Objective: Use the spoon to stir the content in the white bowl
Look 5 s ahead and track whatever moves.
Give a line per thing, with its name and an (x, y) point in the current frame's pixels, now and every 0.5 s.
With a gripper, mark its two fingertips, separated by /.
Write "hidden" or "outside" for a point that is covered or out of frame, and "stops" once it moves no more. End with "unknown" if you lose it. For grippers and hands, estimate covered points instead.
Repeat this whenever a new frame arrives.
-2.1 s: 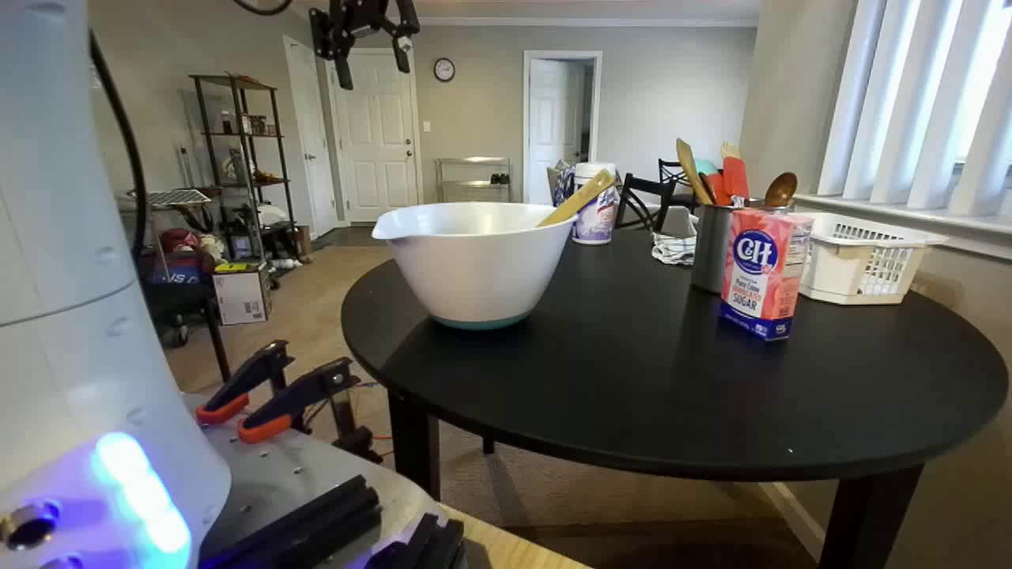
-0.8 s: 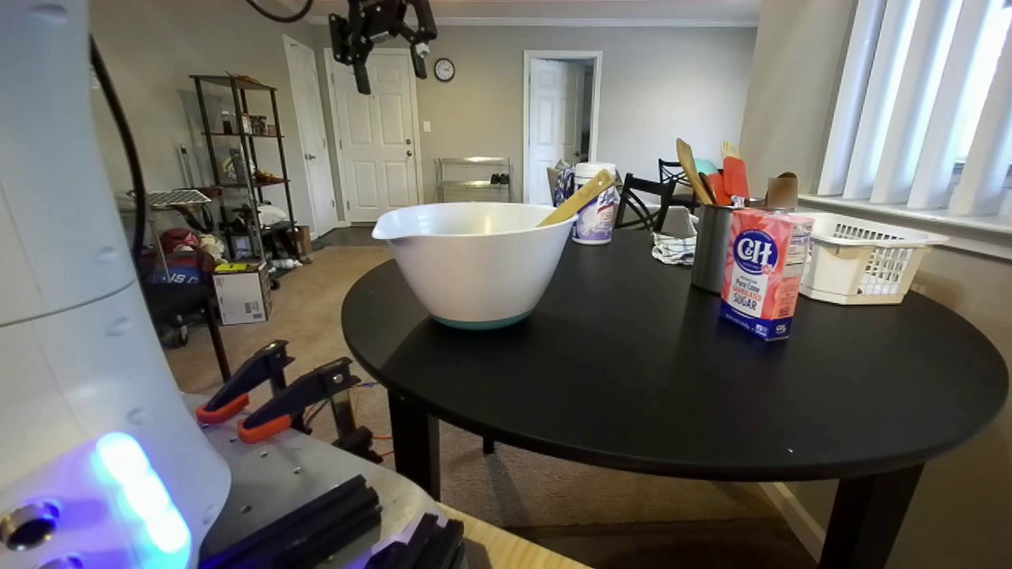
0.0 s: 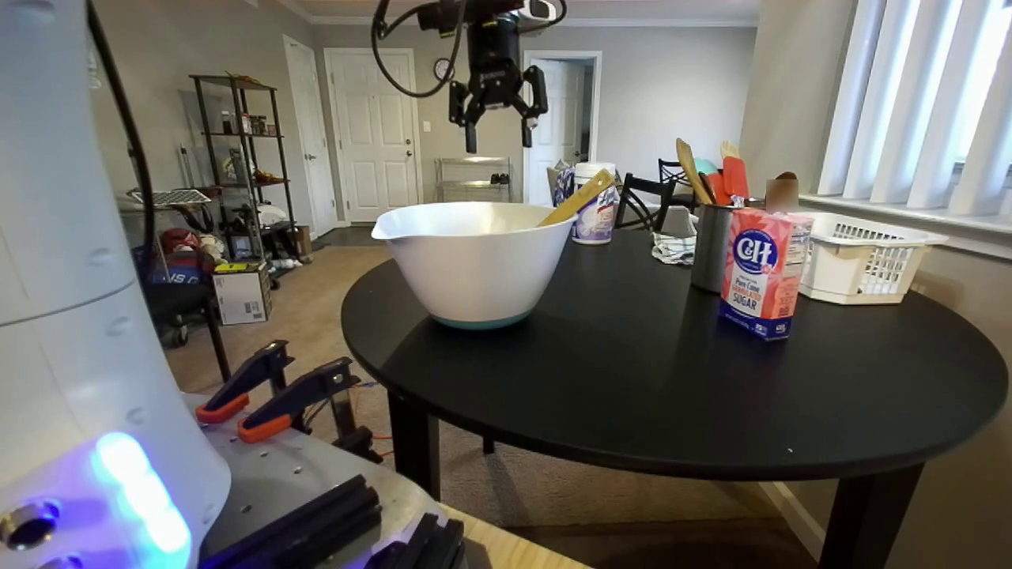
gripper: (525, 148)/(475, 154) (529, 167)/(488, 175) (517, 167)/(492, 173) (517, 167)/(492, 173) (517, 167)/(492, 173) (523, 163)/(504, 170) (524, 178)/(521, 183) (543, 182)/(555, 188) (556, 183)/(582, 186) (566, 193)/(593, 195) (578, 193)/(600, 196)

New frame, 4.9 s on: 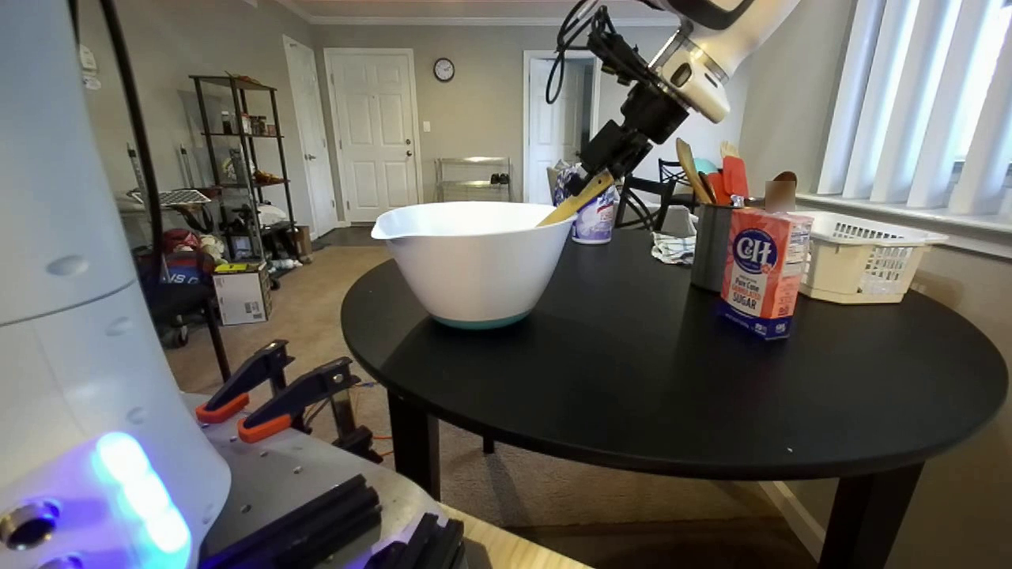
wooden slotted spoon: (530, 234) (530, 234) (530, 234) (530, 234) (530, 234) (530, 234) (530, 234) (530, 234) (530, 234) (531, 233) (529, 202)
gripper: (571, 193)/(593, 196) (587, 193)/(609, 196) (576, 191)/(598, 197) (571, 198)/(582, 200) (568, 201)/(571, 202) (564, 200)/(572, 202) (562, 196)/(579, 199) (568, 194)/(589, 199) (569, 201)/(580, 204) (575, 202)/(577, 203) (575, 162)/(578, 163)

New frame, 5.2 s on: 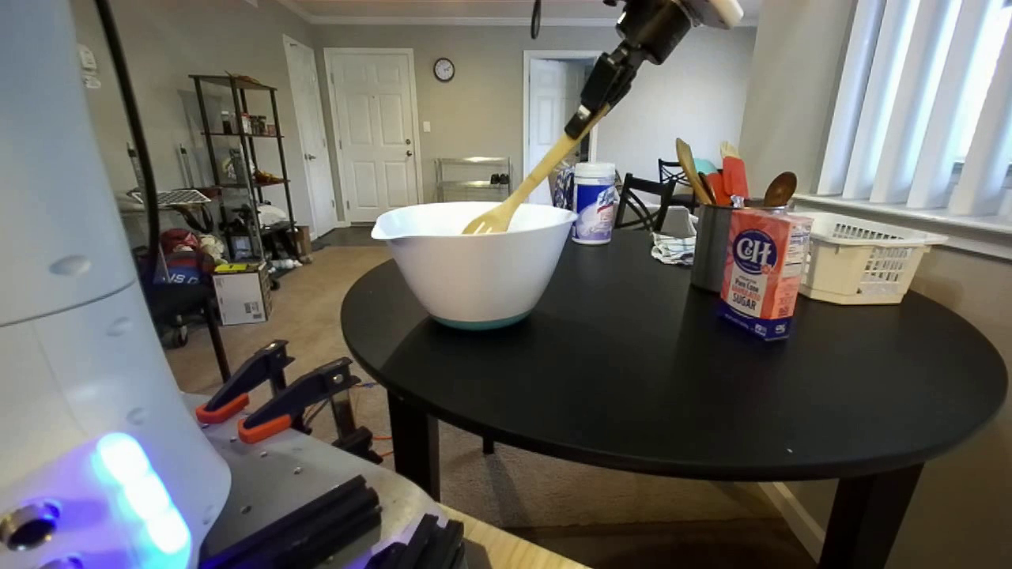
wooden slotted spoon: (528, 183) (521, 170) (520, 182) (519, 195) (519, 207) (520, 210) (512, 213) (497, 215) (482, 218) (488, 216) (502, 212)
gripper: (570, 137)/(572, 138) (545, 106)/(546, 107) (533, 126)/(533, 127) (525, 141)/(525, 141) (527, 155)/(527, 155) (531, 155)/(531, 156) (520, 158)/(520, 160) (508, 159)/(508, 161) (493, 157)/(494, 158) (504, 151)/(505, 151) (512, 153)/(513, 153)

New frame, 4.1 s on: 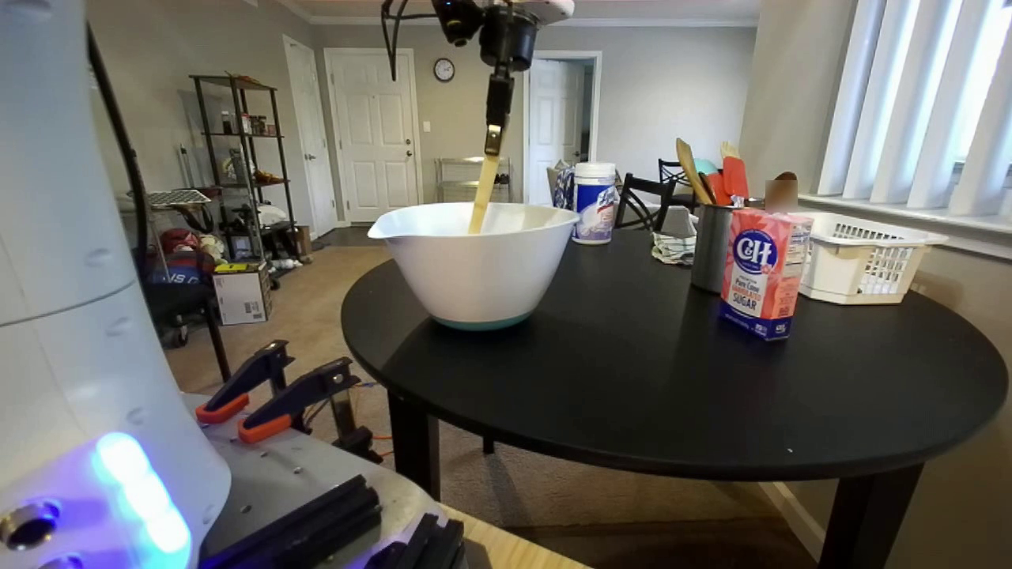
wooden slotted spoon: (478, 218) (492, 215) (506, 211) (518, 209) (502, 215) (480, 218) (484, 215) (493, 212) (502, 209) (511, 209) (518, 209)
gripper: (492, 155)/(492, 156) (507, 151)/(507, 151) (515, 153)/(515, 153) (525, 154)/(524, 154) (511, 156)/(511, 158) (492, 156)/(491, 158) (476, 153)/(475, 155) (489, 150)/(489, 150) (513, 151)/(513, 151) (524, 154)/(524, 154) (529, 154)/(528, 154)

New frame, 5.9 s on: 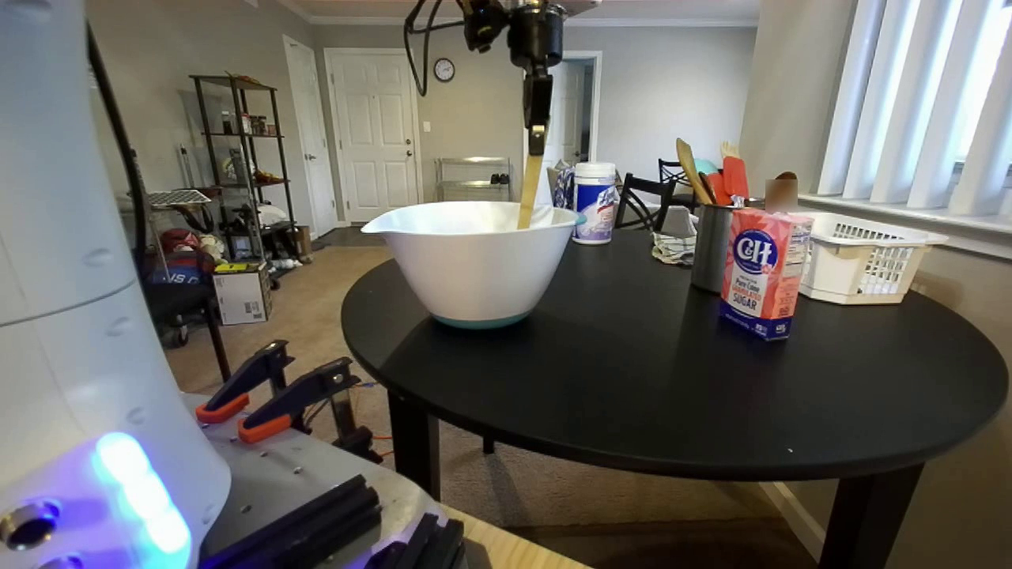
wooden slotted spoon: (525, 213) (518, 215) (491, 217) (473, 218) (483, 215) (500, 210) (512, 210) (519, 210) (515, 214) (503, 215) (488, 215)
gripper: (537, 155)/(536, 156) (531, 157)/(530, 158) (510, 158)/(508, 160) (489, 156)/(489, 157) (502, 153)/(502, 153) (513, 153)/(512, 153) (521, 151)/(520, 151) (527, 150)/(526, 151) (524, 152)/(523, 153) (507, 156)/(505, 157) (483, 157)/(482, 158)

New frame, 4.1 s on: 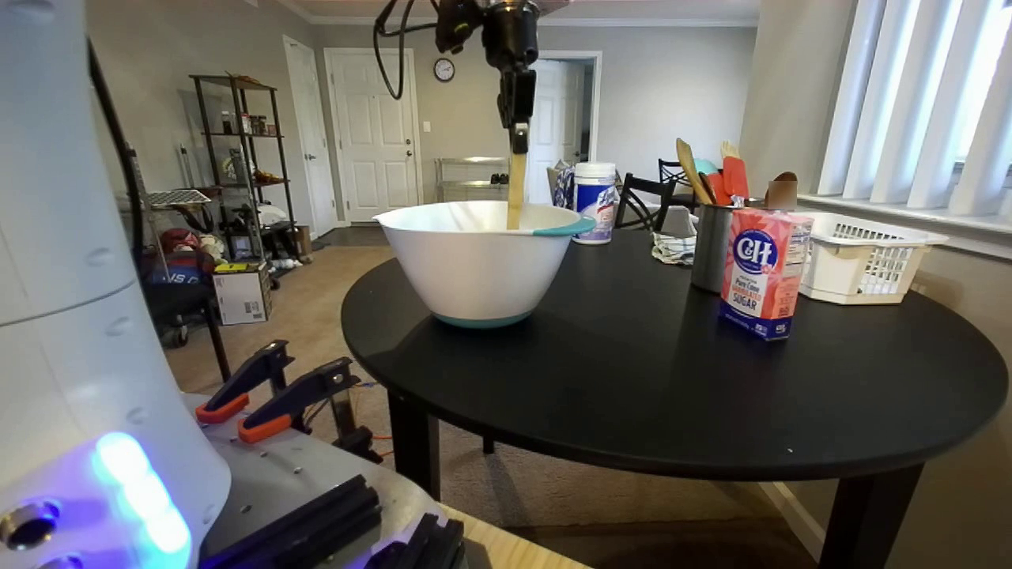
wooden slotted spoon: (514, 215) (499, 215) (485, 215) (476, 215) (489, 213) (504, 212) (517, 213) (515, 216) (496, 218) (473, 218) (476, 219)
gripper: (521, 153)/(519, 155) (501, 156)/(499, 158) (481, 157)/(480, 158) (487, 156)/(486, 156) (496, 156)/(495, 156) (513, 154)/(512, 154) (521, 154)/(520, 154) (520, 156)/(519, 157) (502, 157)/(501, 159) (482, 159)/(481, 160) (479, 161)/(479, 161)

